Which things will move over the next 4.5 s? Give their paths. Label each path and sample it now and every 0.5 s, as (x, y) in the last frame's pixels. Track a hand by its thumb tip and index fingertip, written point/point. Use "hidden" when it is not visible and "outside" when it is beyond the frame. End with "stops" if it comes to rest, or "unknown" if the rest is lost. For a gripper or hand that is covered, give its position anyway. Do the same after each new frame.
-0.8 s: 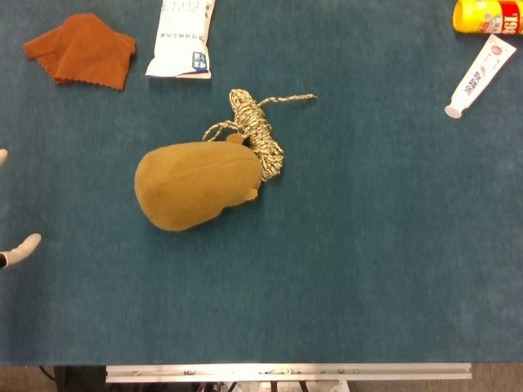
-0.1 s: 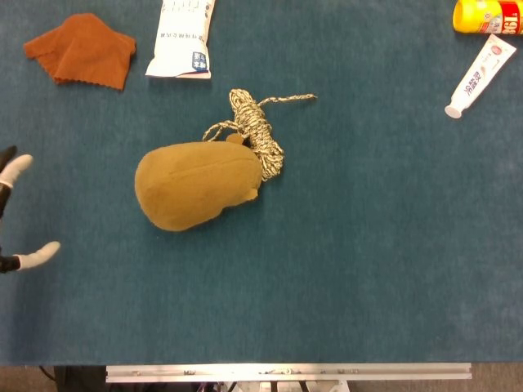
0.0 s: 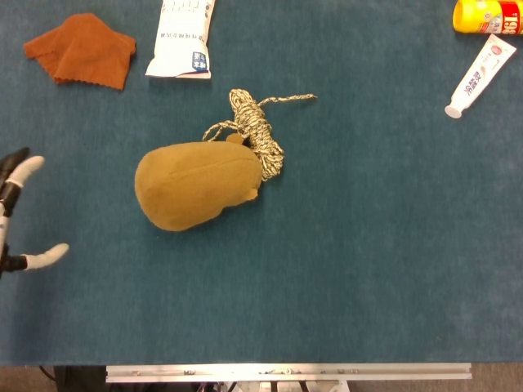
five-fingered robot hand: (67, 247)/(43, 159) (117, 256)/(104, 168) (140, 251)/(129, 164) (150, 252)/(140, 166) (160, 258)/(152, 170) (164, 253)/(155, 163) (163, 250)/(155, 160) (154, 250)/(146, 159) (97, 221)/(79, 130) (47, 237)/(19, 149)

